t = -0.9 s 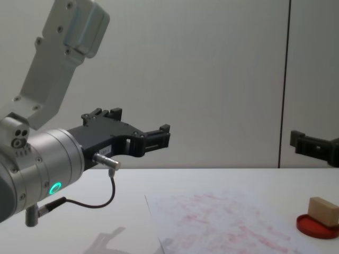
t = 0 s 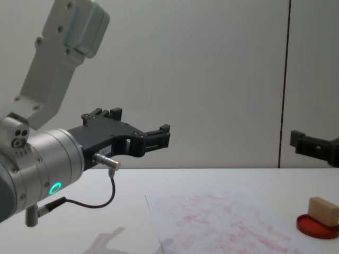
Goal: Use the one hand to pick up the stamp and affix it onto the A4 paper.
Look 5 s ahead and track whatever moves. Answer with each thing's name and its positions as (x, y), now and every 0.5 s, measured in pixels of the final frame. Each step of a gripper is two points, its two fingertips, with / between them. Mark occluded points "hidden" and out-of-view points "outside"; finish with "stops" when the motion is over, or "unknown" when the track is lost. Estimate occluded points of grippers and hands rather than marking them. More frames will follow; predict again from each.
wooden block stamp: (324, 212) (324, 212) (324, 212) (324, 212) (324, 212) (325, 212) (323, 207) (298, 187) (268, 199) (266, 223) (265, 246)
right gripper: (296, 138)/(338, 125) (300, 161)/(338, 149) (304, 184)/(338, 173) (306, 200)/(338, 189) (309, 209)/(338, 200) (315, 212)/(337, 207) (317, 206)/(332, 203) (294, 187)/(309, 184) (263, 199)/(279, 196) (262, 223)/(277, 218) (260, 247)/(276, 241)

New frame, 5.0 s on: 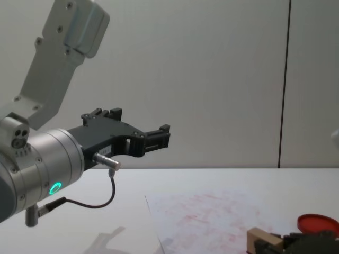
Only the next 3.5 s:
wooden block stamp: (265, 246) (268, 229) (272, 212) (280, 198) (305, 190) (314, 195) (319, 204) (323, 212)
right gripper: (260, 247)/(276, 241) (264, 230)/(280, 225) (268, 213)/(284, 209) (276, 199)/(291, 195) (301, 191)/(316, 188) (306, 193)/(326, 188) (306, 197)/(332, 189) (306, 202)/(338, 191)

